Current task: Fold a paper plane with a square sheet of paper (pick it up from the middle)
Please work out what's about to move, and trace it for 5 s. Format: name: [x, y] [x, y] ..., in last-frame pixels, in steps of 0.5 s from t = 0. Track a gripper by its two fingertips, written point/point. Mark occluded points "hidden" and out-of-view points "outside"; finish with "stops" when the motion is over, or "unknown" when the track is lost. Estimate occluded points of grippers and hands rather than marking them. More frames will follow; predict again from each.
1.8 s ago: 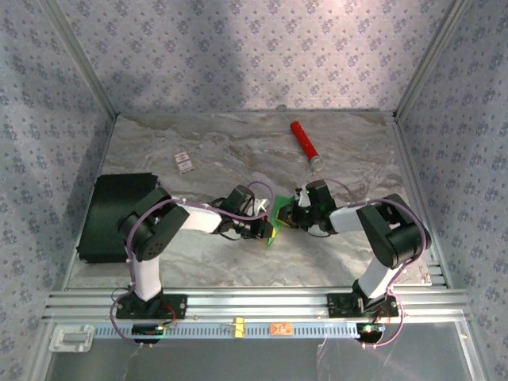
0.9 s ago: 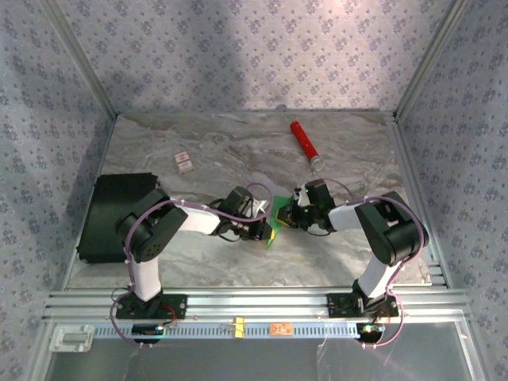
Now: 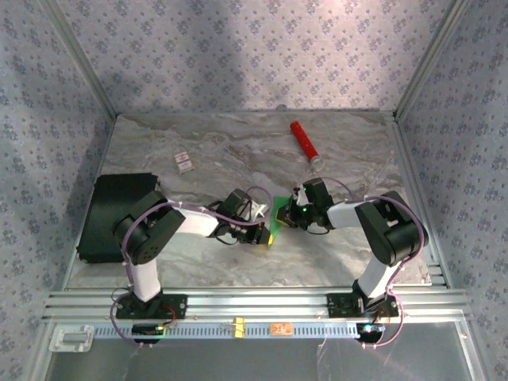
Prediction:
robot's left gripper: [271, 243]/[271, 243] [270, 244]/[270, 244] [268, 248]/[268, 248] [263, 254]/[263, 254] [275, 235]/[275, 235] [280, 231]/[281, 230] [276, 237]/[277, 237] [269, 245]/[269, 245] [266, 245]/[267, 245] [276, 239]/[277, 239] [268, 249]/[268, 249]

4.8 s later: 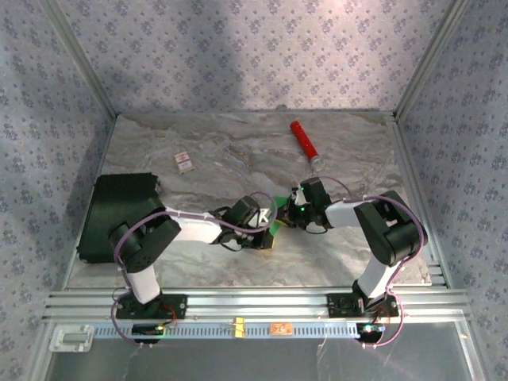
robot's left gripper: [272, 246]/[272, 246] [262, 249]/[262, 249] [272, 225]/[273, 225] [277, 231]/[278, 231] [273, 236]/[273, 236] [269, 238]/[269, 238] stops
robot's right gripper: [275, 219]/[276, 219] [275, 218]/[276, 219] [275, 218]/[276, 219] [275, 218]/[276, 219] [285, 216]/[287, 217] [276, 220]/[277, 220] [268, 221]/[270, 221] [275, 216]/[277, 217] [285, 209]/[287, 210] [296, 202]/[297, 203] [277, 208]/[278, 209]

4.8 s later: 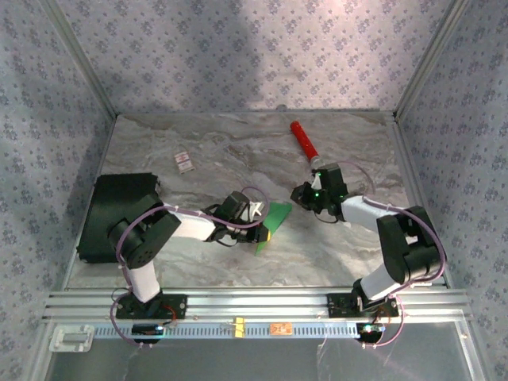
robot's left gripper: [269, 238]/[269, 238] [269, 238]/[269, 238] [266, 239]/[267, 239] [274, 228]/[276, 228] [264, 240]/[267, 239] [266, 231]/[266, 231] [278, 228]/[278, 228] [275, 241]/[275, 241] [266, 249]/[266, 249] [275, 222]/[275, 222] [269, 233]/[269, 233]
robot's right gripper: [291, 197]/[293, 198] [277, 215]/[278, 215] [277, 215]/[278, 215] [278, 214]/[279, 215] [279, 214]/[280, 215] [279, 214]/[280, 215] [279, 214]/[280, 215] [279, 214]/[280, 215] [279, 214]/[280, 215] [279, 214]/[280, 215] [282, 210]/[283, 211]

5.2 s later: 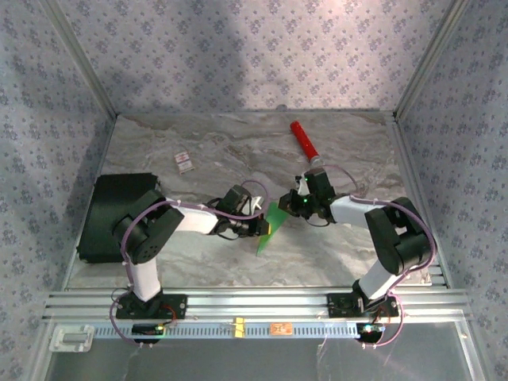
green folded paper: [272, 222] [273, 223] [273, 224] [273, 225] [273, 225] [273, 225] [273, 225] [274, 225] [274, 225] [268, 217] [252, 210]
robot's left gripper: [269, 232]/[269, 232] [269, 232]/[269, 232] [268, 234]/[271, 233] [256, 223]/[261, 222] [258, 232]/[263, 231] [260, 234]/[265, 232] [260, 234]/[265, 232] [262, 235]/[267, 233] [265, 238]/[270, 237] [268, 235]/[268, 235] [246, 221]/[247, 221]
robot's right gripper: [278, 206]/[279, 207] [286, 208]/[287, 209] [293, 205]/[295, 206] [282, 222]/[285, 224] [279, 226]/[282, 227] [279, 227]/[282, 229] [280, 229]/[283, 231] stops

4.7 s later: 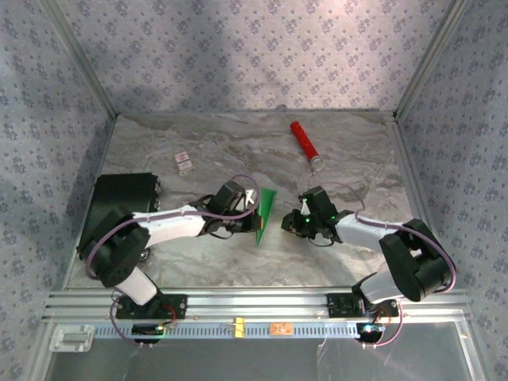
green folded paper: [264, 211] [245, 210] [245, 214] [246, 214] [248, 216] [250, 216] [252, 215] [253, 212] stops
robot's left gripper: [261, 225]/[261, 225] [242, 223]/[242, 223] [241, 226]/[242, 226] [241, 227]/[244, 227] [243, 228]/[247, 228] [243, 230]/[247, 230] [244, 229]/[248, 229] [246, 224]/[255, 225] [247, 223]/[258, 223] [247, 221]/[259, 221] [235, 212]/[251, 212]
robot's right gripper: [282, 226]/[286, 228] [282, 226]/[286, 227] [282, 225]/[286, 227] [282, 226]/[286, 227] [282, 225]/[286, 227] [282, 226]/[286, 227] [282, 225]/[286, 227] [290, 218]/[295, 220] [297, 219]/[301, 221] [300, 217]/[304, 220] [317, 203]/[332, 209]

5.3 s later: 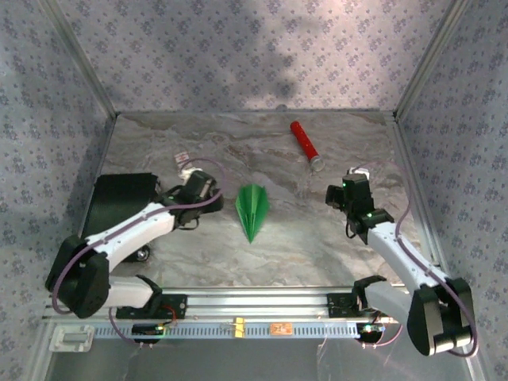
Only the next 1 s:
robot's left gripper: [190, 202]/[216, 197] [130, 197]/[156, 186] [134, 190]/[160, 183]
robot's right gripper: [334, 190]/[356, 195] [338, 187]/[359, 187] [338, 186]/[365, 186]

